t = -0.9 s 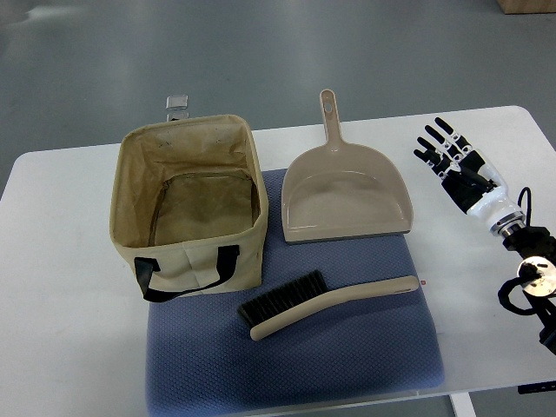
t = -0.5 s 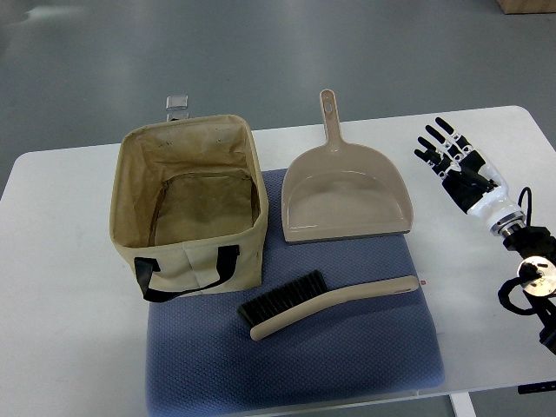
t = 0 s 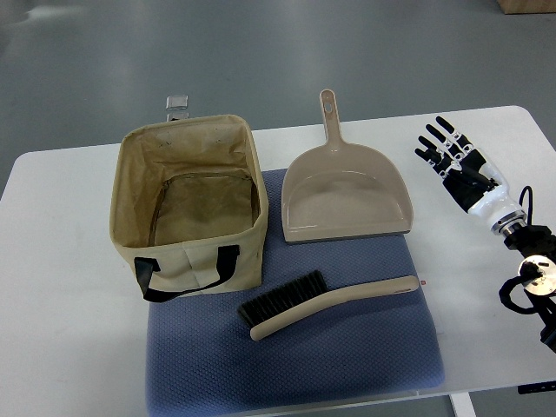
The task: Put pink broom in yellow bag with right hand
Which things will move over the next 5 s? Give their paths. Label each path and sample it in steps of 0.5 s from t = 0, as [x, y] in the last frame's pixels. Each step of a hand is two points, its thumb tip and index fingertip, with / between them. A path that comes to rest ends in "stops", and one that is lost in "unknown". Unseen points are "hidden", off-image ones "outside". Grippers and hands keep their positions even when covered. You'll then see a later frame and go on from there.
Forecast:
white and black robot hand: [447, 172]/[438, 118] [452, 168]/[443, 114] [455, 165]/[445, 110] [456, 165]/[445, 111] [433, 198]/[411, 138] [409, 231]/[378, 165] [394, 275]/[353, 210] [390, 309]/[342, 257] [385, 305]/[338, 268] [374, 307]/[331, 280] [373, 305]/[348, 287]

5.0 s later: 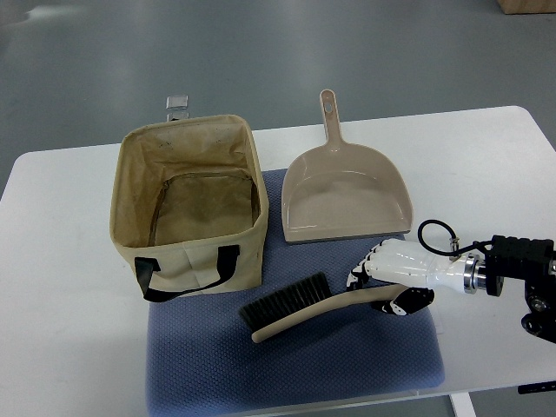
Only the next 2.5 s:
pink hand broom with black bristles: [321, 304] [318, 304] [348, 186] [324, 102] [250, 143] [207, 183]
white and black robot hand: [373, 305]/[348, 288] [368, 275]/[350, 265] [404, 157]/[386, 146] [386, 70]/[367, 58] [307, 100]/[288, 90] [313, 117]/[283, 49]

